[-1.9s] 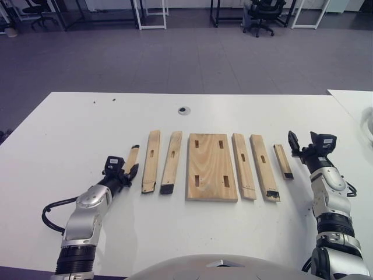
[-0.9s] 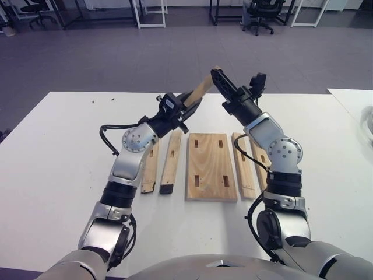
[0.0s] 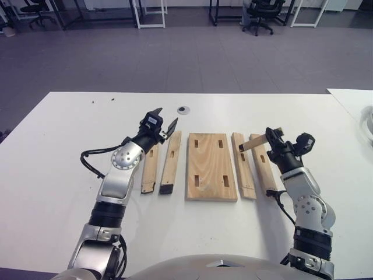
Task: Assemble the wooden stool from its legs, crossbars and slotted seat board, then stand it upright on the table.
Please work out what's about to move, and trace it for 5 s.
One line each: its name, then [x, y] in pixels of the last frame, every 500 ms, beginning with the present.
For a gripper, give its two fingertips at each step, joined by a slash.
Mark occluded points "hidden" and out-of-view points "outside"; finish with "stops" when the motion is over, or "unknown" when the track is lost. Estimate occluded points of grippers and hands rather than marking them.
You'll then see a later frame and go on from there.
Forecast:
short wooden crossbar: [261, 140] [261, 146] [260, 146] [257, 148] [252, 150] [252, 147] [233, 138] [213, 130] [199, 130] [191, 143] [193, 152]
slotted wooden stool leg: [244, 166] [244, 166] [248, 167] [254, 167] [251, 167] [246, 165] [221, 154] [196, 143] [176, 139] [164, 144] [164, 147]
slotted wooden seat board: [210, 167] [210, 167] [210, 167] [210, 167] [210, 167] [210, 167] [210, 167] [210, 167] [208, 166] [203, 165] [203, 165]
left gripper: [162, 108]/[178, 118] [160, 110]/[175, 120] [159, 112]/[174, 122] [159, 115]/[175, 126] [162, 116]/[178, 126] [166, 116]/[181, 125] [166, 115]/[179, 118] [167, 114]/[176, 112] [163, 116]/[171, 111] [154, 122]/[162, 119] [157, 120]/[168, 117]
right gripper: [268, 128]/[276, 129] [266, 133]/[275, 135] [260, 134]/[269, 134] [252, 144]/[263, 142] [244, 164]/[259, 159] [242, 167]/[258, 159] [229, 162]/[244, 150] [216, 157]/[230, 141] [211, 161]/[223, 144] [218, 181]/[228, 164] [223, 184]/[232, 169]

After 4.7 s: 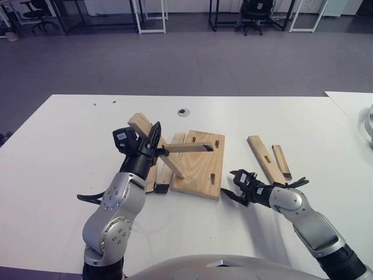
short wooden crossbar: [188, 148] [197, 154] [210, 161] [222, 165] [222, 165] [222, 165] [222, 165] [227, 162] [234, 157] [242, 152] [240, 150]
slotted wooden stool leg: [159, 146] [168, 147] [180, 151] [188, 156] [188, 156] [188, 156] [188, 156] [194, 155] [204, 152] [213, 149] [213, 147]
slotted wooden stool leg: [170, 163] [170, 162] [170, 162] [171, 161] [171, 160] [193, 111] [212, 81] [228, 95] [250, 118] [272, 140] [273, 144]
slotted wooden seat board: [201, 164] [204, 166] [208, 167] [213, 169] [213, 169] [213, 169] [213, 169] [216, 167] [221, 164] [226, 160] [225, 158]
left gripper: [150, 124]/[159, 122] [162, 117]/[174, 114] [154, 91]/[172, 85] [136, 81]/[160, 75] [151, 138]/[171, 141] [174, 119]/[191, 128] [188, 91]/[202, 103] [189, 99]/[205, 113] [186, 114]/[207, 129] [183, 129]/[209, 146] [172, 119]/[201, 136]
right gripper: [221, 188]/[230, 172] [224, 181]/[234, 166] [236, 158]/[250, 146] [251, 131]/[270, 124] [249, 136]/[267, 131] [230, 81]/[244, 80] [224, 44]/[234, 46] [238, 60]/[249, 62] [257, 86]/[268, 88] [275, 112]/[287, 113] [270, 113]/[285, 111]

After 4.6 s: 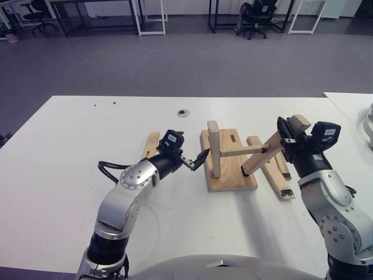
short wooden crossbar: [243, 151] [240, 150] [237, 149] [225, 156] [211, 166] [199, 175] [191, 170] [178, 134] [191, 128] [210, 120] [218, 121]
slotted wooden stool leg: [215, 149] [212, 146] [209, 144] [199, 145] [186, 147] [176, 149] [174, 145] [186, 115] [206, 112] [234, 114] [243, 116]
slotted wooden stool leg: [276, 145] [272, 143] [268, 142] [255, 156] [239, 175] [225, 191] [208, 188] [162, 147] [172, 136] [187, 118] [194, 118]
slotted wooden stool leg: [146, 160] [146, 160] [146, 160] [149, 161] [152, 161] stops
slotted wooden seat board: [227, 160] [225, 158] [224, 156] [221, 163] [218, 172] [215, 181] [212, 182] [205, 170] [213, 171] [216, 171] [220, 171]
left gripper: [182, 132]/[210, 149] [170, 116]/[199, 132] [157, 99]/[188, 116] [153, 120]/[177, 141] [151, 149]/[167, 176] [154, 172]/[162, 203] [168, 158]/[176, 187] [160, 127]/[173, 148] [165, 136]/[179, 159] [173, 129]/[188, 147] [175, 119]/[195, 136]
right gripper: [279, 117]/[290, 118] [268, 112]/[284, 109] [256, 107]/[278, 100] [244, 120]/[264, 111] [232, 138]/[249, 127] [226, 153]/[238, 139] [241, 156]/[247, 139] [245, 163]/[253, 144] [231, 154]/[238, 136] [236, 153]/[248, 139] [270, 158]/[283, 155]

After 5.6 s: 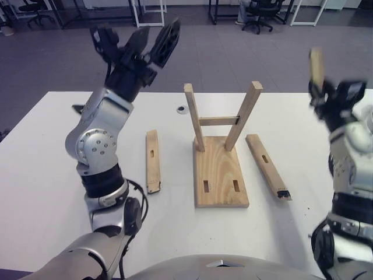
short wooden crossbar: [317, 75] [210, 28] [207, 28] [168, 85] [130, 142] [133, 145] [135, 143] [131, 148] [127, 150] [123, 151] [137, 125]
slotted wooden stool leg: [154, 161] [154, 161] [154, 161] [154, 161] [154, 161] [154, 161] [154, 161] [133, 171] [131, 172] [129, 173] [151, 143]
left gripper: [147, 27]/[178, 19] [207, 0]/[219, 0] [199, 0]/[210, 0] [159, 66]/[167, 65] [122, 133]/[125, 130] [124, 136]/[127, 133] [128, 135]/[132, 132] [124, 138]/[135, 138] [121, 154]/[136, 155] [118, 169]/[138, 173] [134, 148]/[155, 155]
right gripper: [310, 82]/[326, 79] [204, 38]/[221, 23] [203, 40]/[219, 22] [224, 78]/[241, 64] [243, 115]/[262, 106] [237, 118]/[255, 108] [234, 119]/[252, 110] [236, 119]/[255, 108] [235, 120]/[254, 109] [234, 121]/[253, 110] [228, 93]/[244, 85]

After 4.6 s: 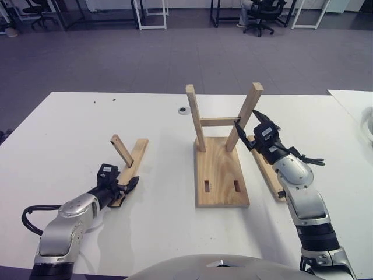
short wooden crossbar: [122, 151] [141, 119] [160, 86] [186, 72] [239, 131] [264, 155] [250, 159] [239, 162] [238, 160] stops
slotted wooden stool leg: [244, 117] [244, 117] [244, 117] [244, 117] [244, 117] [244, 117] [244, 115] [242, 114] [240, 111] stops
slotted wooden stool leg: [129, 173] [157, 136] [185, 99] [217, 82] [266, 140] [289, 164] [280, 159] [272, 155] [272, 153] stops
slotted wooden stool leg: [269, 167] [269, 167] [269, 167] [269, 167] [269, 167] [269, 167] [269, 167] [269, 167] [269, 167] [269, 167] [260, 109]
left gripper: [117, 172]/[139, 177] [139, 142]/[159, 149] [160, 111]/[179, 122] [177, 91]/[195, 105] [172, 114]/[195, 134] [168, 123]/[193, 146] [167, 124]/[192, 147] [168, 124]/[192, 146] [166, 121]/[190, 143] [165, 120]/[189, 141] [177, 75]/[198, 88]
right gripper: [234, 121]/[252, 110] [226, 86]/[242, 79] [218, 50]/[232, 49] [222, 37]/[235, 39] [277, 108]/[286, 112] [302, 137]/[310, 141] [282, 133]/[292, 133] [265, 128]/[276, 127] [272, 140]/[288, 135] [268, 164]/[285, 159] [254, 124]/[275, 114]

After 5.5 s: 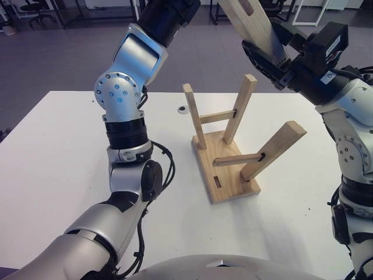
short wooden crossbar: [217, 117] [217, 117] [217, 117] [215, 119] [211, 122] [210, 124] [216, 124] [224, 125] [214, 122] [202, 118] [202, 118]
short wooden crossbar: [237, 159] [237, 159] [237, 159] [228, 162] [206, 166] [196, 166] [203, 166] [209, 167] [207, 163] [204, 160] [204, 160]
slotted wooden stool leg: [239, 110] [239, 110] [239, 110] [238, 112] [235, 119] [235, 123] [241, 123] [250, 125] [239, 119] [226, 113] [226, 113]
slotted wooden stool leg: [195, 117] [195, 117] [195, 117] [192, 117] [188, 117] [188, 118] [193, 117] [201, 117] [191, 116] [178, 114] [178, 114]
slotted wooden stool leg: [272, 151] [272, 151] [272, 151] [263, 156] [242, 166] [231, 170] [238, 170] [246, 173] [244, 166] [240, 157] [240, 157]
slotted wooden stool leg: [247, 13] [241, 15] [205, 63] [160, 142] [157, 159] [164, 155] [170, 154] [177, 154] [174, 155] [171, 156] [171, 156]
slotted wooden seat board: [224, 167] [224, 167] [224, 167] [219, 168] [207, 172] [201, 175] [205, 175] [210, 177] [207, 172] [203, 167] [203, 167]
left gripper: [197, 0]/[212, 0] [195, 0]/[208, 0] [176, 42]/[187, 42] [147, 117]/[155, 114] [139, 138]/[148, 134] [155, 134]/[166, 130] [158, 135]/[178, 136] [160, 122]/[188, 124] [149, 97]/[167, 96] [138, 79]/[145, 76] [144, 93]/[150, 89]
right gripper: [242, 41]/[270, 19] [239, 43]/[266, 16] [247, 75]/[271, 55] [253, 132]/[272, 127] [232, 151]/[249, 144] [223, 154]/[242, 145] [226, 149]/[245, 140] [232, 144]/[251, 136] [229, 133]/[246, 129] [231, 105]/[248, 105] [260, 32]/[283, 33]

